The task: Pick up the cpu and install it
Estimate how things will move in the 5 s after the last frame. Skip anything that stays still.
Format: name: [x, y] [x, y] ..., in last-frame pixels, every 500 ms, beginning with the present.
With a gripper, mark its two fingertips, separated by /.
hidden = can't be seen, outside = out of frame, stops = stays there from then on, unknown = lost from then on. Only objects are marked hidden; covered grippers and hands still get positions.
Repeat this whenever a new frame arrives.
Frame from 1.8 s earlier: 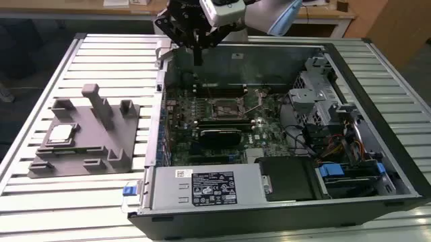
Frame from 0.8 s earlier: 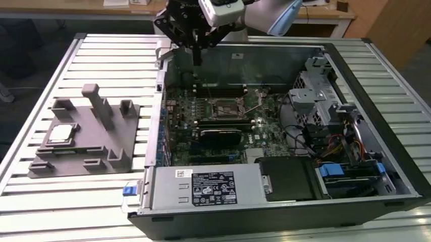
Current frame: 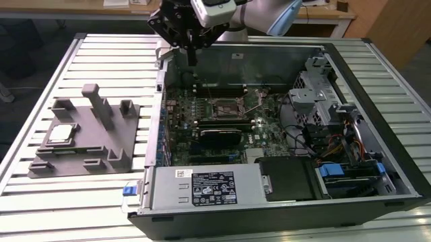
gripper: [193, 69]/[193, 69] [193, 69]/[192, 69] [191, 70]/[190, 70] [189, 70]/[188, 70] [186, 70]/[185, 70] [185, 70]/[185, 70] [185, 70]/[184, 70] [184, 71]/[184, 71] [182, 71]/[182, 71] [179, 71]/[179, 71] [177, 71]/[177, 71]

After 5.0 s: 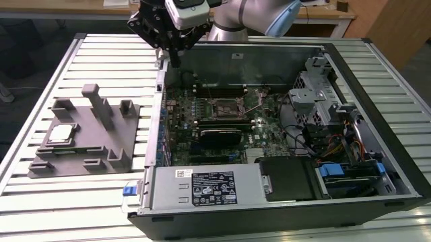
gripper: [177, 71]/[177, 71] [175, 71]/[175, 71] [173, 71]/[173, 71] [172, 71]/[171, 71] [170, 71]/[170, 71] [169, 71]/[168, 71] [167, 72]/[167, 72] [166, 72]/[166, 72] [164, 72]/[163, 72] [159, 72]/[159, 72] [156, 72]/[156, 72]

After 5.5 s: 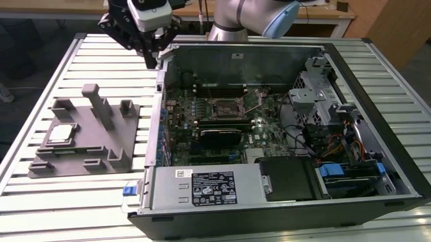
gripper: [154, 72]/[154, 72] [152, 72]/[151, 72] [150, 73]/[149, 73] [148, 73]/[147, 73] [146, 73]/[145, 73] [144, 73]/[144, 73] [142, 73]/[142, 73] [140, 73]/[140, 73] [139, 73]/[138, 73] [137, 74]/[137, 74] [135, 74]/[135, 74]

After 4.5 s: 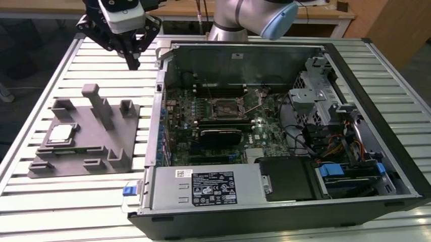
gripper: [137, 74]/[137, 74] [135, 74]/[135, 74] [134, 74]/[133, 74] [132, 74]/[132, 74] [131, 74]/[130, 74] [129, 74]/[129, 74] [128, 74]/[127, 74] [126, 74]/[126, 74] [125, 75]/[124, 75] stops

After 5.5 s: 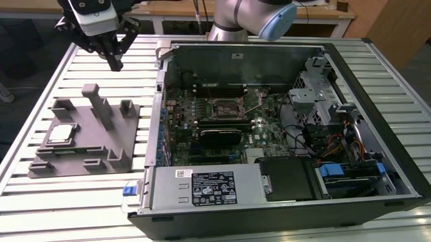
gripper: [120, 75]/[120, 75] [119, 75]/[119, 75] [117, 75]/[117, 75] [116, 75]/[116, 75] [115, 76]/[114, 76] [113, 76]/[113, 76] [111, 76]/[111, 76] [107, 76]/[107, 76] [103, 76]/[103, 76] [100, 77]/[100, 77] [97, 77]/[97, 77]

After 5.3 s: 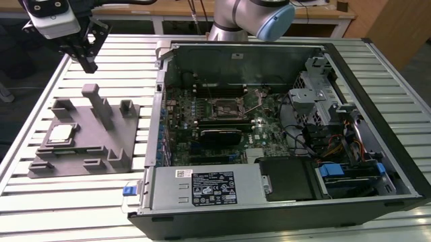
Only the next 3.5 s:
gripper: [96, 77]/[95, 77] [94, 77]/[93, 77] [92, 78]/[92, 78] [90, 78]/[90, 78] [88, 78]/[88, 78] [86, 78]/[85, 78] [83, 79]/[83, 79] [81, 79]/[81, 79]

